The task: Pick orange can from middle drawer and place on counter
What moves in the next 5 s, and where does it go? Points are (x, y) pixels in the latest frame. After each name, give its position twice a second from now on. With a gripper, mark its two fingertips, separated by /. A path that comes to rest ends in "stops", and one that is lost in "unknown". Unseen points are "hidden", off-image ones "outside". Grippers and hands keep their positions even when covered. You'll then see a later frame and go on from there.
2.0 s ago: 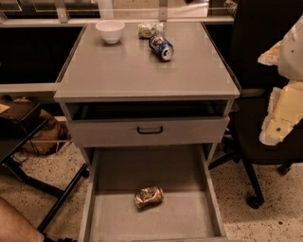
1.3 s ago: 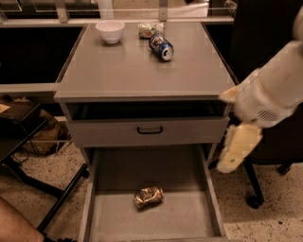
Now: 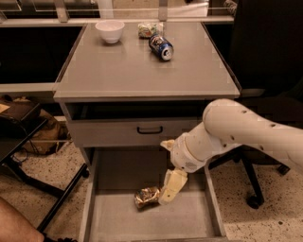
robot gripper: (161, 144)/(162, 202) (153, 150)/(151, 203) (148, 154)/(145, 205) (144, 158)/(142, 207) (142, 161)/(141, 209) (142, 165)/(141, 210) (144, 169)/(146, 213) (143, 170)/(145, 213) (142, 171)/(143, 213) (142, 175)/(143, 213) (139, 183)/(139, 207)

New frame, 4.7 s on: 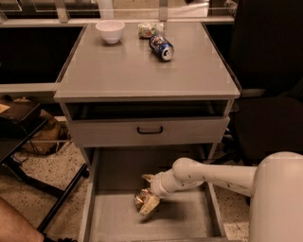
orange can: (149, 197) (149, 196) (149, 193) (148, 186) (146, 174) (141, 160) (131, 146) (114, 115) (106, 100) (107, 80) (109, 56)
robot gripper: (142, 176)/(143, 213) (139, 185)/(139, 207) (139, 182)/(138, 202) (138, 174)/(137, 194) (134, 161)/(134, 183) (128, 147)/(128, 171) (116, 132)/(117, 157) (95, 102)/(99, 129) (86, 86)/(92, 114) (87, 67)/(94, 94) (91, 43)/(98, 69)

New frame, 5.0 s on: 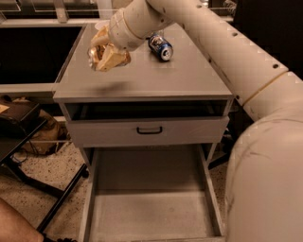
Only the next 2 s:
orange can: (109, 56) (125, 60) (131, 70) (131, 71) (132, 74)
robot gripper: (91, 43)/(98, 69) (110, 48)/(112, 71) (119, 57)/(119, 78) (119, 58)/(119, 80) (119, 62)/(121, 87)

